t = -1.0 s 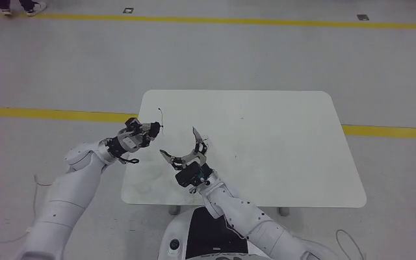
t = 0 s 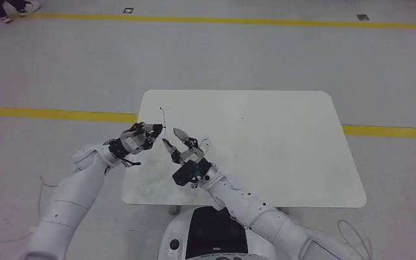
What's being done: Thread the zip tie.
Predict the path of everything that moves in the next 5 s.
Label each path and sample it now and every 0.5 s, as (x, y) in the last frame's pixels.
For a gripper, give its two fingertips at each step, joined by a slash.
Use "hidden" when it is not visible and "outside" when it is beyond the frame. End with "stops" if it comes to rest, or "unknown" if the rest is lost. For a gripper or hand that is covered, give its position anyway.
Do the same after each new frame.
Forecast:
thin black zip tie: (164, 121) (165, 121) (165, 122) (165, 125) (167, 129) (170, 130) (170, 132) (171, 133) (171, 135) (170, 137) (168, 138)
robot's right gripper: (161, 141)/(177, 127) (162, 137)/(169, 131) (165, 133)/(166, 133) (170, 131)/(170, 131) (173, 131)/(173, 131) (174, 132)/(174, 132) (175, 134)/(175, 134) (174, 135)/(174, 134) (172, 136)/(172, 136) (170, 137)/(171, 137) (169, 138)/(169, 138)

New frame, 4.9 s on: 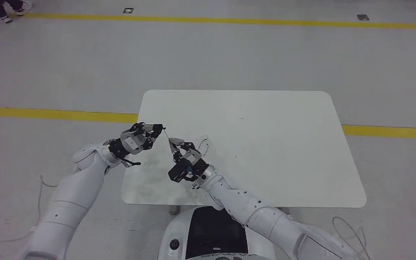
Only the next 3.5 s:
thin black zip tie: (168, 138) (166, 139) (164, 139) (160, 138) (156, 138) (156, 137) (158, 139) (161, 142)
robot's right gripper: (169, 138)/(169, 138) (167, 140)/(167, 139) (166, 142)/(166, 142) (161, 150)/(169, 139) (167, 155)/(196, 127) (172, 155)/(200, 126) (188, 153)/(213, 124) (188, 153)/(213, 124)

